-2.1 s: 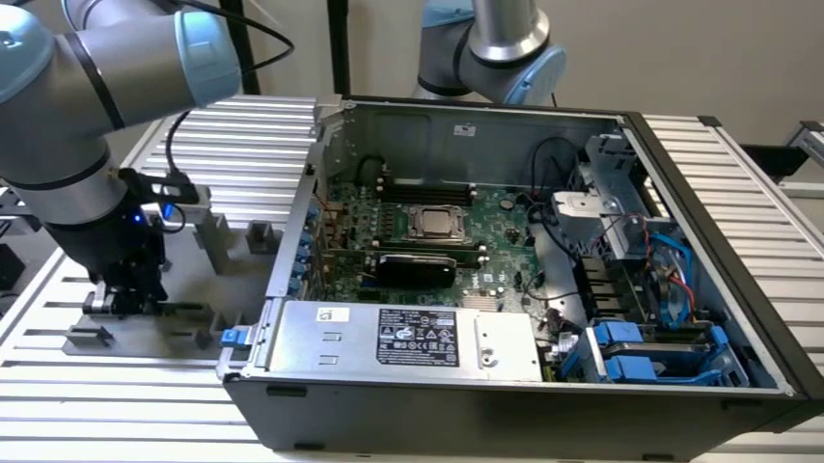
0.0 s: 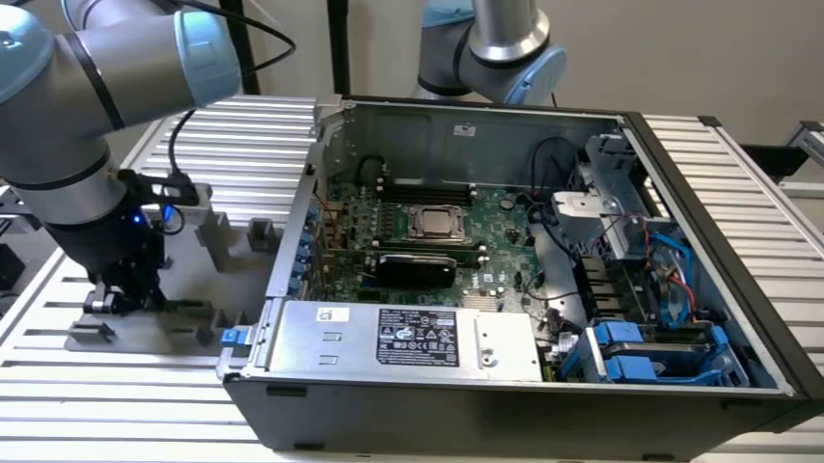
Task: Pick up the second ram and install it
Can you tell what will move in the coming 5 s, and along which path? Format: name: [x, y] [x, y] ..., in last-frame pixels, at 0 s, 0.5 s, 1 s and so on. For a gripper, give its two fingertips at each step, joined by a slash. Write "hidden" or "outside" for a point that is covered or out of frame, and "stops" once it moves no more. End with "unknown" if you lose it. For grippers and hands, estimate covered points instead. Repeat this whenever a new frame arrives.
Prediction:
green RAM stick: [149, 310] [147, 306] [141, 298] [133, 287] [127, 275] [122, 262] [123, 247] [130, 233] [142, 218] [158, 203] [178, 190]
gripper: [154, 308]/[154, 308] [153, 307]/[153, 307] [148, 300]/[148, 300] [141, 289]/[141, 289] [133, 277]/[133, 277] [127, 264]/[127, 264] [128, 250]/[128, 250] [136, 236]/[136, 236] [149, 220]/[149, 220] [164, 204]/[164, 204] [182, 186]/[182, 186]

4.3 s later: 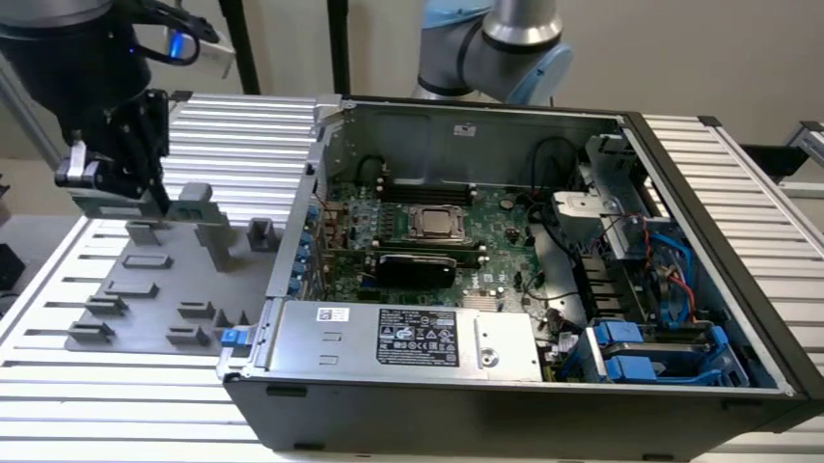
green RAM stick: [149, 208] [170, 195] [190, 182] [211, 169] [231, 156] [257, 150] [285, 151] [312, 155] [340, 159] [366, 162] [385, 164]
gripper: [158, 210]/[158, 210] [174, 193]/[174, 193] [193, 174]/[193, 174] [214, 158]/[214, 158] [240, 153]/[240, 153] [269, 152]/[269, 152] [296, 153]/[296, 153] [323, 157]/[323, 157] [350, 161]/[350, 161] [377, 166]/[377, 166] [402, 170]/[402, 170]

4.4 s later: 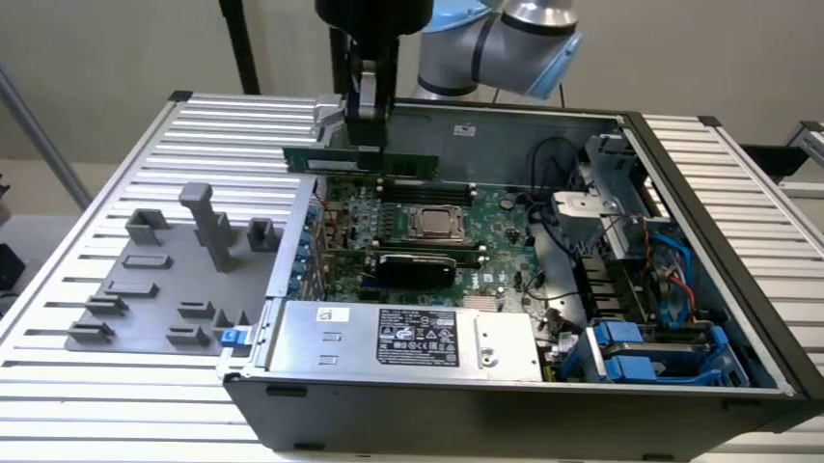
green RAM stick: [362, 162] [381, 163] [401, 165] [421, 166] [440, 167] [441, 164] stops
gripper: [371, 165]/[371, 165] [397, 169]/[397, 169] [421, 172]/[421, 172] [440, 171]/[440, 171] [448, 168]/[448, 168] [450, 163]/[450, 163] stops

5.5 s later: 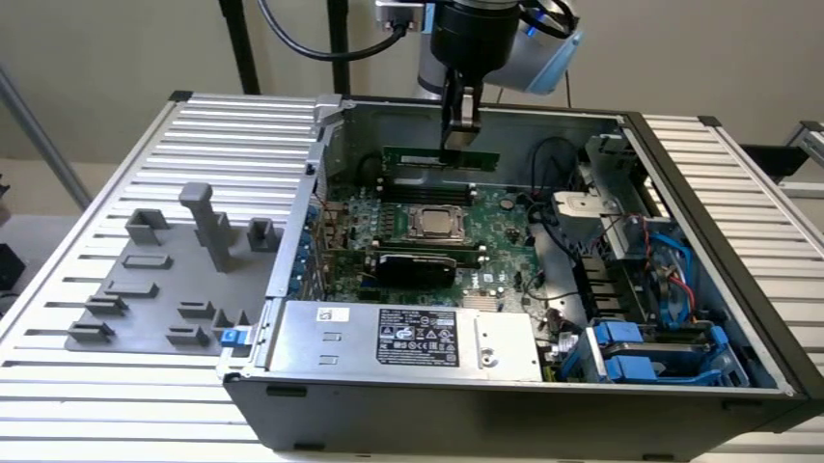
green RAM stick: [440, 159] [439, 165] [438, 171] [437, 177] [436, 182] [435, 188] [434, 194] [433, 200] [433, 206] [432, 212] [432, 218]
gripper: [447, 160]/[447, 160] [445, 166]/[445, 166] [443, 172]/[443, 172] [442, 178]/[442, 178] [441, 184]/[441, 184] [441, 190]/[441, 190] [440, 195]/[440, 195] [439, 201]/[439, 201] [438, 206]/[438, 206] [438, 213]/[438, 213] [437, 220]/[437, 220]

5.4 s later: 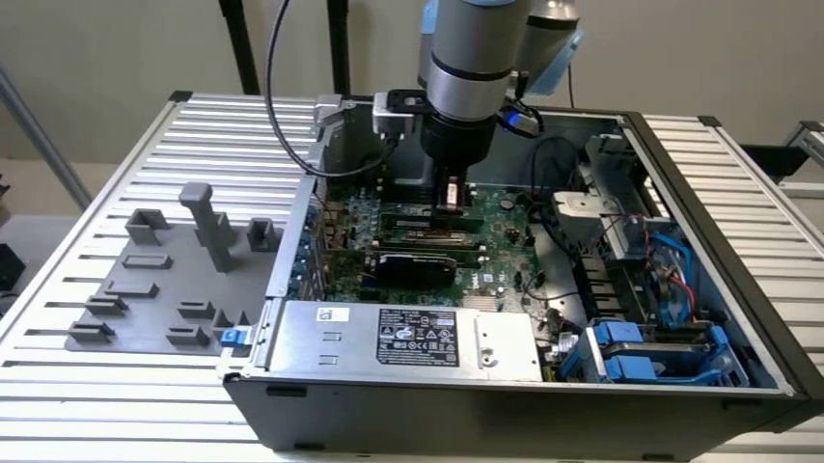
green RAM stick: [431, 223] [430, 231] [430, 235] stops
gripper: [437, 226]/[437, 226] [436, 232]/[436, 232] [436, 237]/[436, 237] stops

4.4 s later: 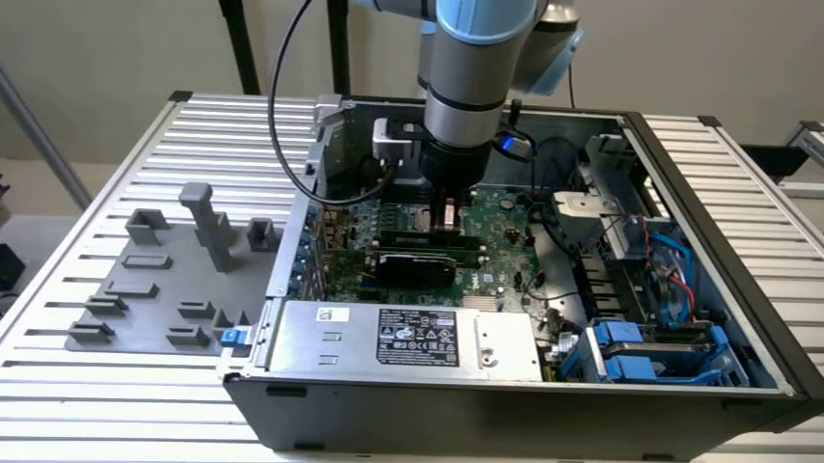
gripper: [435, 243]/[435, 243] [435, 243]/[435, 243] [435, 243]/[435, 243] [435, 243]/[435, 243] [434, 243]/[434, 243] [434, 214]/[437, 262] [435, 208]/[437, 257] [431, 234]/[431, 234] stops

